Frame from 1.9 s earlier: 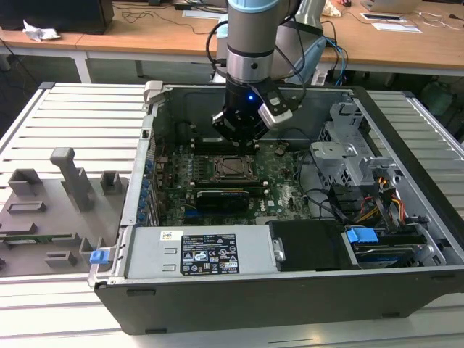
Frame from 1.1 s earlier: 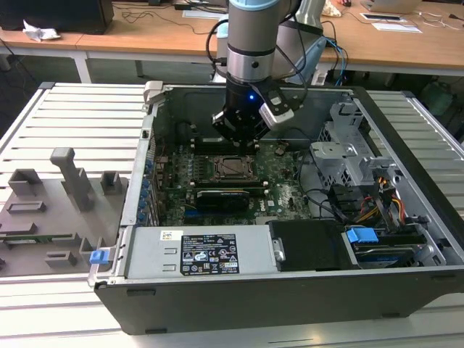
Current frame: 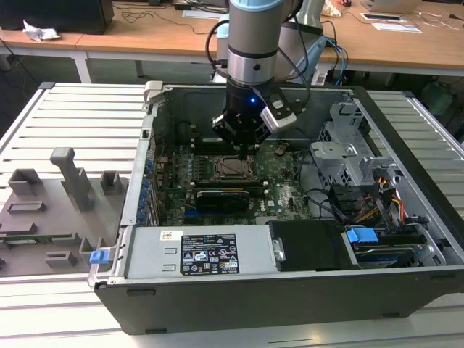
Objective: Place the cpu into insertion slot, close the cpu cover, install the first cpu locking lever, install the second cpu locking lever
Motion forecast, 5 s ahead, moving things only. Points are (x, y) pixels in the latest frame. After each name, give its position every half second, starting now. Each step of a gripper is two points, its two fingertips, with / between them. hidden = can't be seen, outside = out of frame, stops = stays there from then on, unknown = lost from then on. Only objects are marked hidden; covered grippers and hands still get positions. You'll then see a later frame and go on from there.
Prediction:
gripper: (243, 160)/(243, 160) (243, 162)/(243, 162) (244, 167)/(243, 167) (242, 172)/(242, 172) (232, 173)/(232, 173) (227, 176)/(226, 176) (221, 177)/(220, 177) stops

